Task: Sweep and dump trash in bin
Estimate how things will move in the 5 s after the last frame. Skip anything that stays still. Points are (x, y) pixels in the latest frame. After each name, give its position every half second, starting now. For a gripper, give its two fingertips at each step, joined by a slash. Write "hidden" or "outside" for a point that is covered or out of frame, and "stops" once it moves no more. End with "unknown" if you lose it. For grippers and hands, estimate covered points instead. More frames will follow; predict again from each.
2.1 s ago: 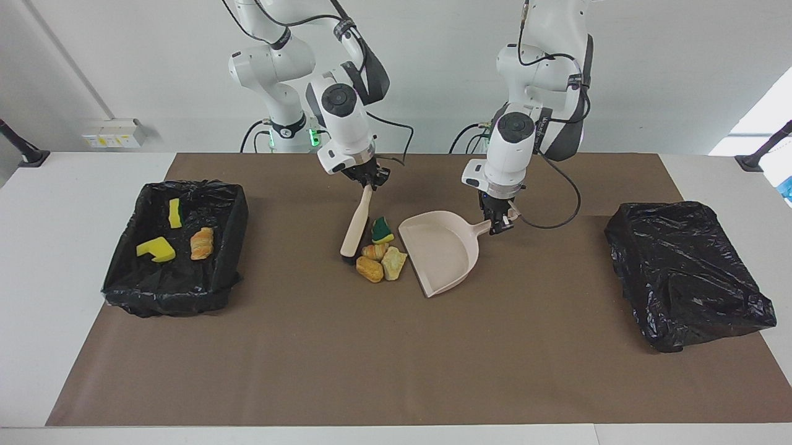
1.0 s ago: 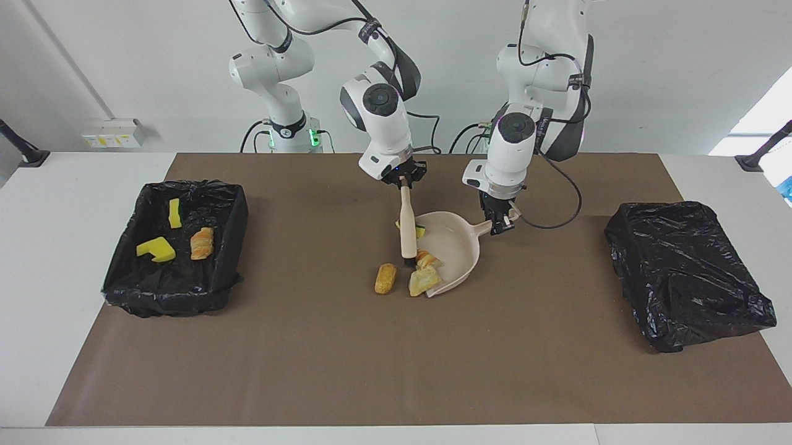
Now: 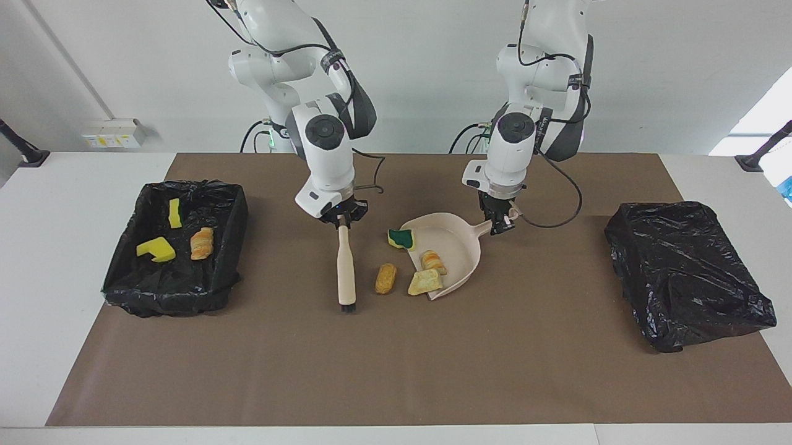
beige hand brush: (345, 266) (385, 247) (422, 229) (404, 208) (391, 187) (414, 178) (427, 178) stops
beige dustpan: (445, 251) (445, 252) (446, 254) (450, 261) (473, 267) (529, 252) (605, 256) (675, 247) (718, 242) (736, 240) (743, 242)
green and yellow sponge: (401, 239) (419, 234) (437, 229) (436, 238) (455, 244) (509, 226) (579, 228) (647, 220) (689, 217) (703, 218) (709, 222)
golden oval bread roll: (385, 278) (415, 264) (444, 250) (448, 258) (470, 263) (525, 249) (599, 251) (669, 243) (711, 238) (717, 241) (686, 247)
small croissant: (433, 262) (448, 262) (462, 262) (468, 269) (494, 274) (548, 262) (627, 267) (700, 259) (744, 253) (752, 254) (724, 264)
pale bread wedge: (426, 282) (435, 279) (444, 276) (449, 284) (475, 292) (530, 280) (610, 283) (681, 274) (722, 269) (726, 272) (717, 289)
robot's left gripper: (488, 226)/(494, 234) (488, 226)/(494, 234) (488, 226)/(494, 234) (492, 231)/(498, 238) (511, 235)/(519, 243) (574, 220)/(582, 229) (652, 224)/(663, 234) (730, 217)/(742, 226) (782, 208)/outside outside outside
robot's right gripper: (339, 227)/(348, 226) (386, 204)/(395, 202) (407, 195)/(415, 192) (387, 170)/(396, 167) (380, 148)/(389, 147) (409, 143)/(417, 143) (423, 149)/(431, 149) (420, 154)/(437, 155) (389, 147)/(421, 145) (334, 157)/(371, 150) (271, 171)/(312, 164)

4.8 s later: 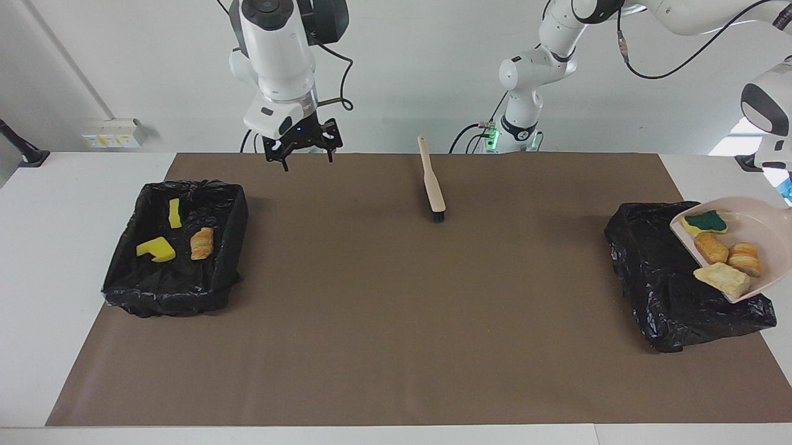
beige dustpan: (740, 242) (747, 241) (746, 237) (717, 236) (619, 247) (573, 253) (626, 245) (708, 224) (752, 223) (761, 238) (774, 249)
green and yellow sponge: (704, 222) (717, 221) (719, 221) (674, 224) (580, 242) (537, 251) (589, 241) (668, 216) (720, 215) (718, 236) (682, 248)
golden oval bread roll: (712, 247) (648, 247) (647, 247) (647, 247) hidden (647, 247) hidden (647, 247) stops
small croissant: (745, 260) (694, 270) (699, 274) stops
pale bread wedge: (723, 279) (709, 302) (717, 302) stops
robot's left gripper: outside outside outside (777, 188)/outside (653, 194)/(668, 201) (581, 197)/(595, 202) (650, 196)/(664, 203) (754, 174)/(768, 182) outside outside outside
robot's right gripper: (290, 168)/(330, 160) (248, 167)/(291, 161) (208, 171)/(252, 169) (175, 173)/(220, 171) (172, 154)/(217, 154) stops

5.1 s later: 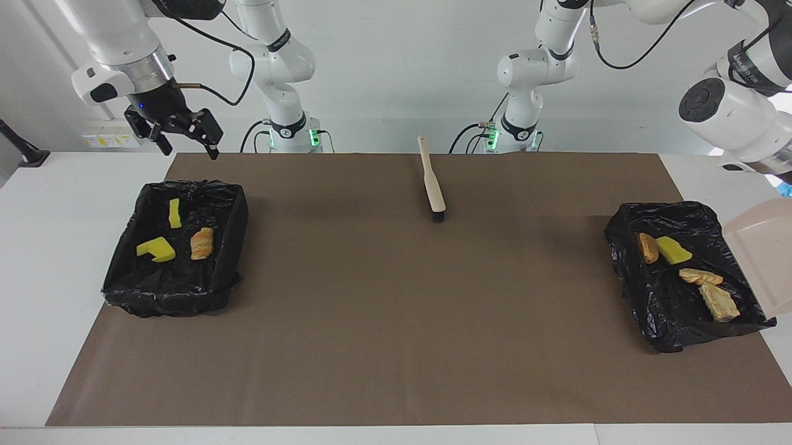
beige dustpan: (777, 251) (731, 263) (676, 258) (598, 257) (501, 261) (442, 283) (422, 295) (418, 304) stops
robot's left gripper: outside outside (711, 202)/(728, 209) (594, 199)/(609, 202) (503, 207)/(516, 210) (442, 230)/(453, 233) (428, 246)/(439, 248) (420, 255)/(431, 256) (420, 256)/(432, 257) (433, 258)/(469, 259) (493, 262)/(530, 259)

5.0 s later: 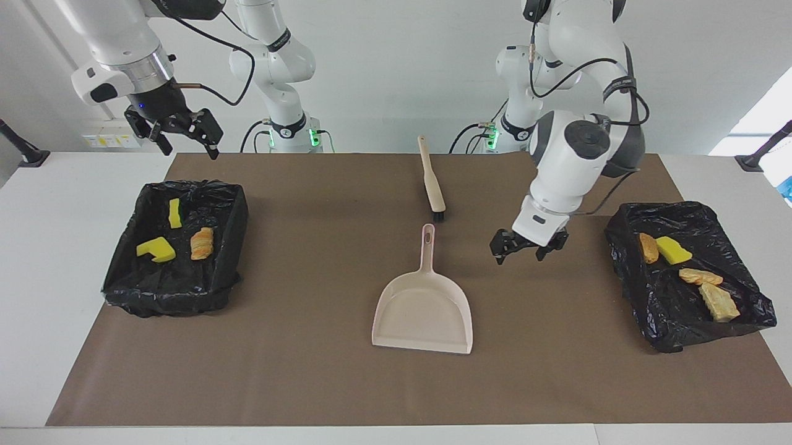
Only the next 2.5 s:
robot's left gripper: (500, 261)/(537, 258) (575, 232)/(615, 233) (587, 177)/(629, 180) (595, 152)/(638, 154) (609, 154)/(650, 155) (609, 154)/(650, 155)

